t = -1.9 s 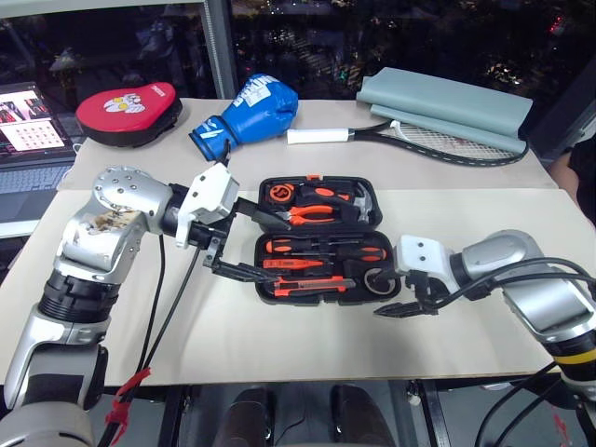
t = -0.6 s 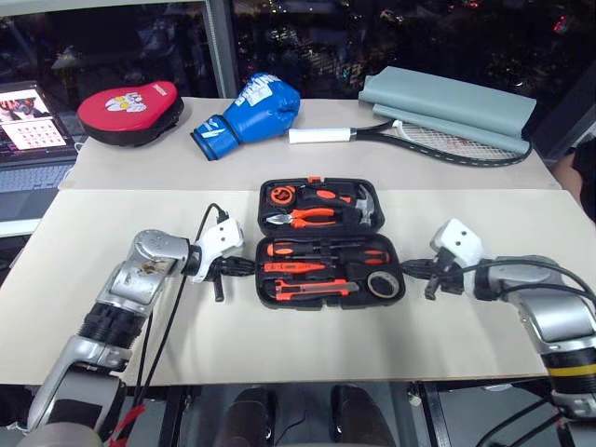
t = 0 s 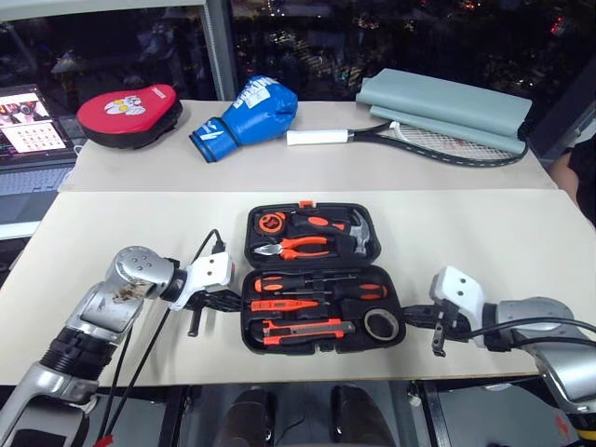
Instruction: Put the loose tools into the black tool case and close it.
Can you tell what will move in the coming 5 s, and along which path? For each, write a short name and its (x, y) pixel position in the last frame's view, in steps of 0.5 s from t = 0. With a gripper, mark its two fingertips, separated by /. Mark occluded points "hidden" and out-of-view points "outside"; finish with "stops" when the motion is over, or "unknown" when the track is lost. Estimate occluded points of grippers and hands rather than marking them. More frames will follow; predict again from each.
black tool case with orange latch: (319, 280) (319, 281) (320, 281) (321, 281) (325, 277) (334, 255) (346, 232) (340, 253) (334, 275) (331, 290) (331, 292)
left gripper: (246, 305)/(245, 301) (252, 271)/(253, 265) (258, 250)/(260, 245) (261, 251)/(264, 247) (262, 247)/(264, 243) (268, 232)/(269, 228) (277, 217)/(276, 213) (271, 230)/(269, 219) (265, 243)/(263, 225) (252, 247)/(245, 223) (262, 236)/(253, 218)
right gripper: (399, 315)/(400, 311) (394, 270)/(405, 261) (387, 242)/(397, 234) (379, 244)/(378, 241) (379, 245)/(377, 241) (391, 227)/(390, 223) (405, 210)/(406, 205) (405, 244)/(413, 235) (404, 278)/(420, 266) (399, 328)/(413, 313) (380, 367)/(384, 356)

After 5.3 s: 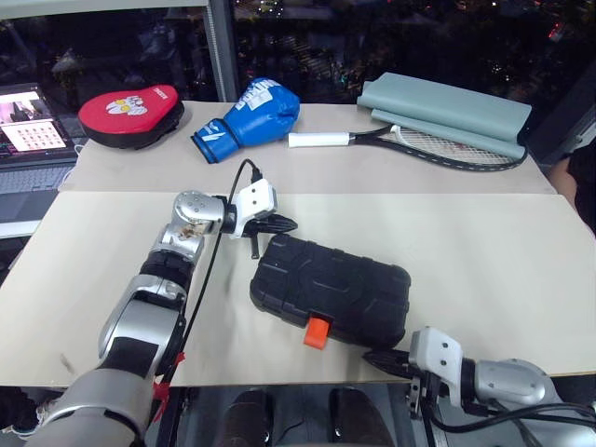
left gripper: (298, 227)/(297, 224) (264, 265)/(263, 262) (267, 277)/(267, 273) (286, 253)/(287, 249) (303, 269)/(304, 265) (320, 285)/(322, 282) (323, 288)/(325, 285) stops
right gripper: (362, 358)/(363, 355) (402, 299)/(403, 296) (405, 310)/(406, 307) (409, 302)/(409, 299) (398, 318)/(399, 315) (388, 334)/(389, 330) (381, 338)/(382, 334) (377, 343)/(379, 339) (376, 333)/(378, 329) (373, 334)/(374, 330) (367, 330)/(369, 327)

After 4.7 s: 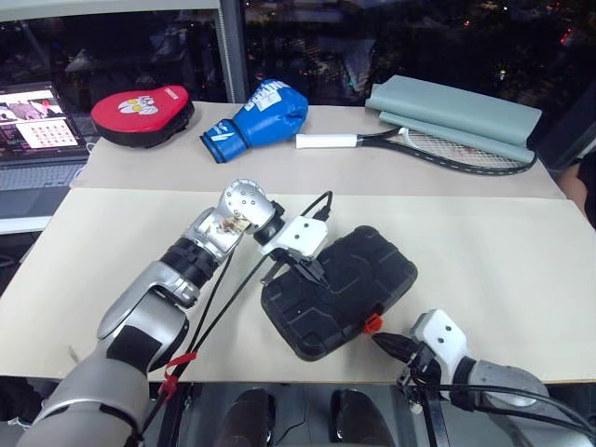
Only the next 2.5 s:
black tool case with orange latch: (339, 292) (332, 290) (332, 290) (332, 291) (326, 286) (325, 284)
left gripper: (328, 287)/(330, 284) (328, 287)/(330, 284) (333, 288)/(336, 285) (339, 289)/(342, 286) (344, 291)/(347, 288) (346, 291)/(348, 289)
right gripper: (372, 338)/(372, 335) (363, 325)/(366, 322) (365, 326)/(367, 324) (367, 328)/(369, 325) (363, 316)/(364, 314) (369, 306)/(370, 304)

